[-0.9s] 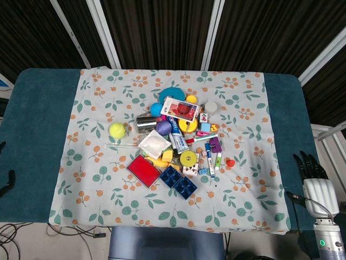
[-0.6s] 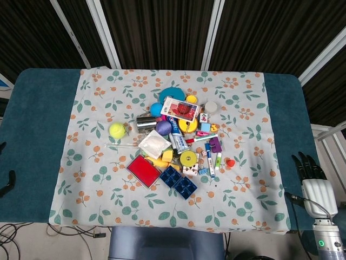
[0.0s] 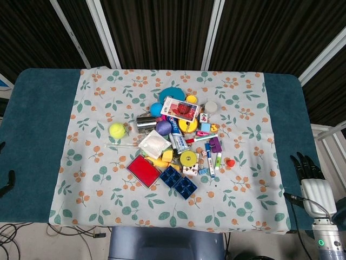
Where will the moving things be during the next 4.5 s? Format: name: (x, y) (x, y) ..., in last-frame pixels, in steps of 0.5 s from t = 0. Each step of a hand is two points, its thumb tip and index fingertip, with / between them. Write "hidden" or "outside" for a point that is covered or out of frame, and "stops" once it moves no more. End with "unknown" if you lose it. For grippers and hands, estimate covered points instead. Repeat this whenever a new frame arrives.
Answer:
small red cylinder: (230, 163) (230, 163) (230, 163) (230, 163) (230, 163) (230, 163) (230, 163) (230, 162) (229, 159) (233, 150)
right robot hand: (284, 193)/(291, 156) (273, 189)/(276, 151) (255, 183)/(254, 146) (235, 177)/(232, 148) (232, 171)/(230, 152) (232, 169)/(231, 154) (229, 168)/(229, 158) (228, 165)/(228, 159) (227, 162)/(227, 156) (231, 154)/(231, 147)

